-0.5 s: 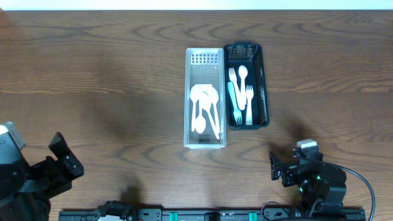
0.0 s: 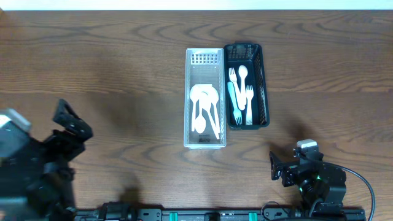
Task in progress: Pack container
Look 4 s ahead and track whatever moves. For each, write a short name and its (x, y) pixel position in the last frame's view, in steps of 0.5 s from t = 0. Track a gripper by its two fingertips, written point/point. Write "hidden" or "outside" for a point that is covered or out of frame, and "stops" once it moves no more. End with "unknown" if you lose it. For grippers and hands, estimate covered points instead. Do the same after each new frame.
robot's left gripper: (29, 130)/(64, 104) (79, 155)/(100, 133) (79, 153)/(107, 136) (80, 150)/(109, 135) (82, 147)/(111, 132) stops

